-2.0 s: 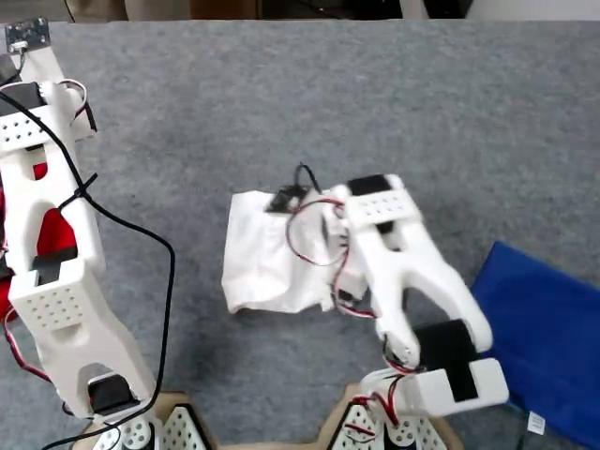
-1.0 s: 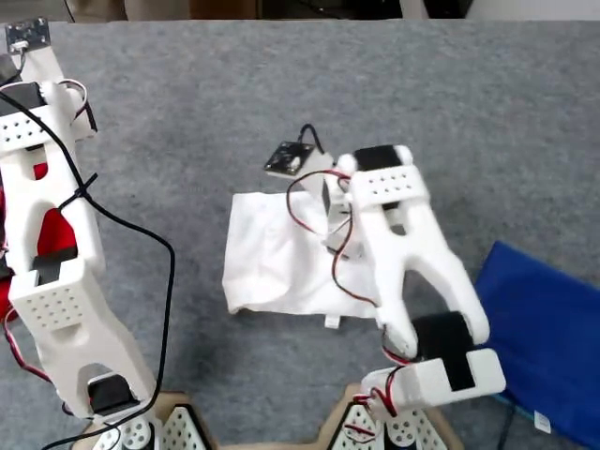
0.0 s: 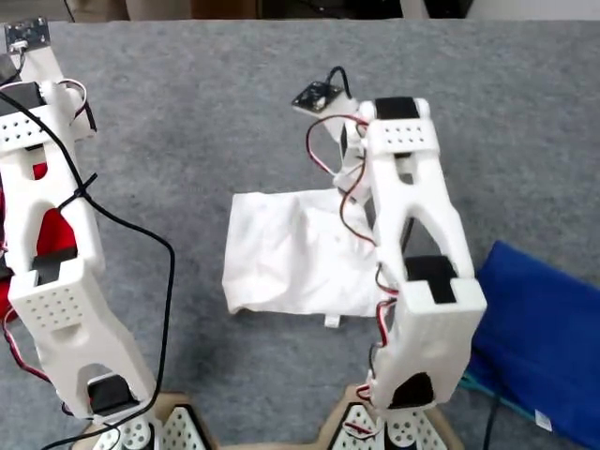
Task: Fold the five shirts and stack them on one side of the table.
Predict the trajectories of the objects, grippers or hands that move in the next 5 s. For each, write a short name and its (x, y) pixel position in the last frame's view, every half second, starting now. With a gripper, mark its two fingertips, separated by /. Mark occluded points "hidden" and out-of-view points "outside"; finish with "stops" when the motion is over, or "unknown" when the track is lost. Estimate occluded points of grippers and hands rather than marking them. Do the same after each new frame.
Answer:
right gripper: (354, 212)/(361, 206) (336, 220)/(343, 215) (307, 229)/(314, 222) (296, 224)/(304, 218) (292, 227)/(300, 222) (305, 223)/(314, 218) (337, 243)/(346, 238) (366, 256)/(375, 250) (394, 266)/(402, 260) (366, 235)/(375, 230) (351, 236)/(358, 231)

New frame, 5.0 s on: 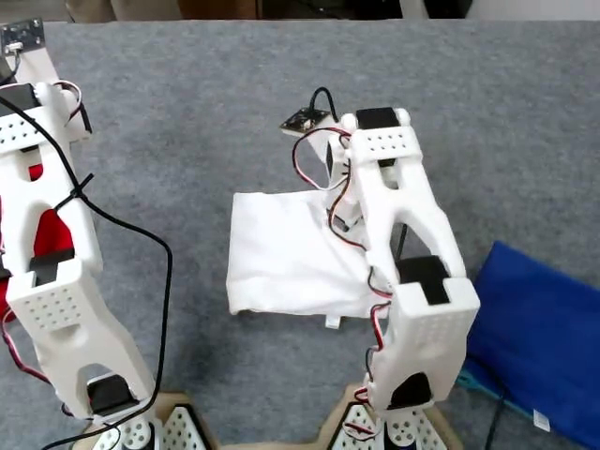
white folded shirt: (307, 253) (308, 246) (310, 241) (311, 239) (311, 239) (311, 239) (309, 245) stops
left gripper: (73, 162)/(64, 164) (73, 162)/(64, 164) (73, 162)/(64, 164) (96, 163)/(86, 165) (178, 166)/(167, 167) (237, 201)/(226, 201) (258, 254)/(249, 251) (258, 268)/(249, 265) (240, 231)/(230, 230) (234, 216)/(225, 216) (235, 215)/(226, 214)
right gripper: (351, 236)/(358, 231) (348, 217)/(356, 211) (351, 201)/(358, 196) (378, 196)/(385, 190) (401, 215)/(408, 209) (387, 225)/(394, 220) (376, 206)/(384, 200) (377, 200)/(384, 194) (385, 235)/(392, 230) (378, 269)/(385, 264) (364, 263)/(371, 258)

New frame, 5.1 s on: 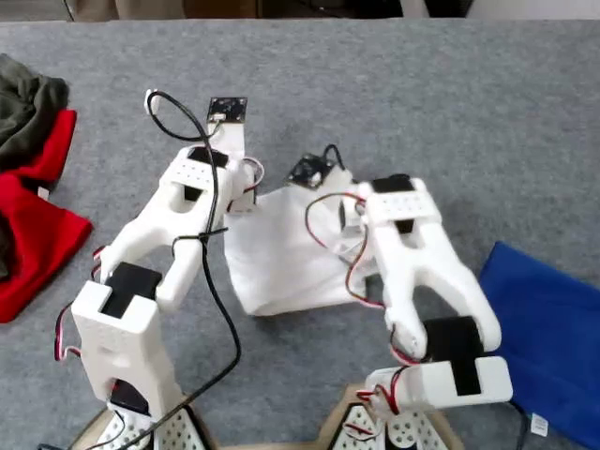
left gripper: (235, 215)/(227, 214) (232, 215)/(224, 215) (242, 236)/(233, 235) (249, 259)/(239, 257) (237, 283)/(227, 282) (216, 282)/(207, 283) (238, 290)/(229, 290) (252, 300)/(243, 299) (246, 304)/(237, 302) (236, 280)/(226, 279) (236, 243)/(227, 243)
right gripper: (361, 262)/(368, 256) (384, 279)/(392, 274) (374, 257)/(380, 250) (362, 238)/(368, 230) (347, 227)/(353, 220) (347, 220)/(353, 212) (352, 212)/(358, 204) (357, 202)/(364, 194) (368, 192)/(374, 185) (387, 204)/(393, 197) (394, 238)/(401, 231)

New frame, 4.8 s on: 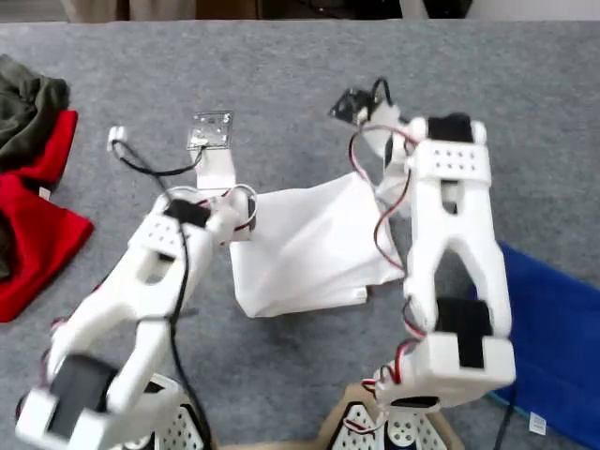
white folded shirt: (310, 247) (310, 247) (310, 247) (310, 247) (310, 247) (310, 247) (310, 247) (305, 248) (298, 250) stops
left gripper: (236, 251)/(227, 251) (236, 231)/(227, 232) (230, 238)/(219, 238) (221, 252)/(209, 251) (223, 271)/(207, 268) (262, 311)/(233, 299) (265, 301)/(244, 293) (251, 299)/(239, 294) (234, 294)/(225, 292) (222, 276)/(211, 274) (211, 257)/(196, 256)
right gripper: (401, 226)/(408, 218) (384, 257)/(391, 250) (391, 265)/(399, 258) (404, 266)/(411, 260) (418, 268)/(426, 263) (436, 271)/(444, 267) (438, 271)/(447, 267) (439, 271)/(447, 267) (435, 272)/(443, 268) (415, 275)/(423, 270) (394, 278)/(403, 272)

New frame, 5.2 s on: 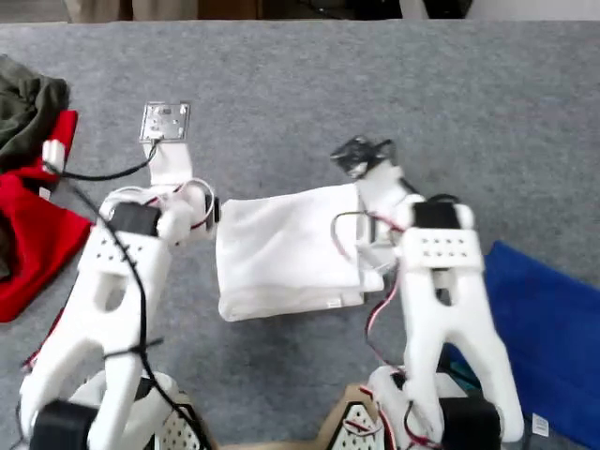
left gripper: (206, 249)/(190, 249) (218, 233)/(203, 236) (232, 230)/(218, 233) (241, 236)/(229, 239) (239, 236)/(227, 238) (236, 251)/(225, 252) (242, 297)/(230, 295) (244, 312)/(233, 308) (236, 309)/(225, 306) (209, 279)/(198, 279) (184, 248)/(173, 251)
right gripper: (386, 279)/(395, 273) (370, 289)/(379, 283) (361, 290)/(370, 283) (369, 293)/(377, 287) (383, 295)/(391, 289) (386, 274)/(393, 267) (370, 224)/(377, 217) (358, 217)/(366, 210) (364, 215)/(371, 209) (377, 248)/(391, 240) (382, 283)/(404, 275)

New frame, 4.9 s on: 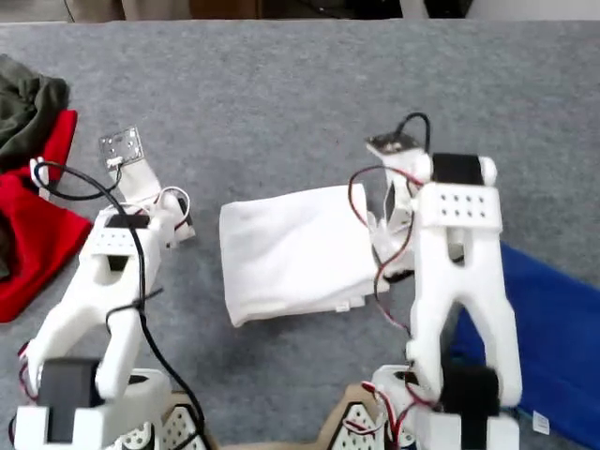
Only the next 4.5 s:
white folded shirt: (301, 253) (301, 253) (301, 253) (301, 253) (300, 247) (297, 233) (307, 219) stops
left gripper: (184, 249)/(173, 253) (183, 241)/(173, 244) stops
right gripper: (388, 281)/(409, 272) (356, 288)/(387, 288) (336, 292)/(369, 298) (336, 292)/(357, 299) (345, 286)/(355, 289) (356, 264)/(366, 267) (373, 236)/(383, 238) (372, 226)/(392, 232) (364, 220)/(387, 233) (354, 217)/(377, 236)

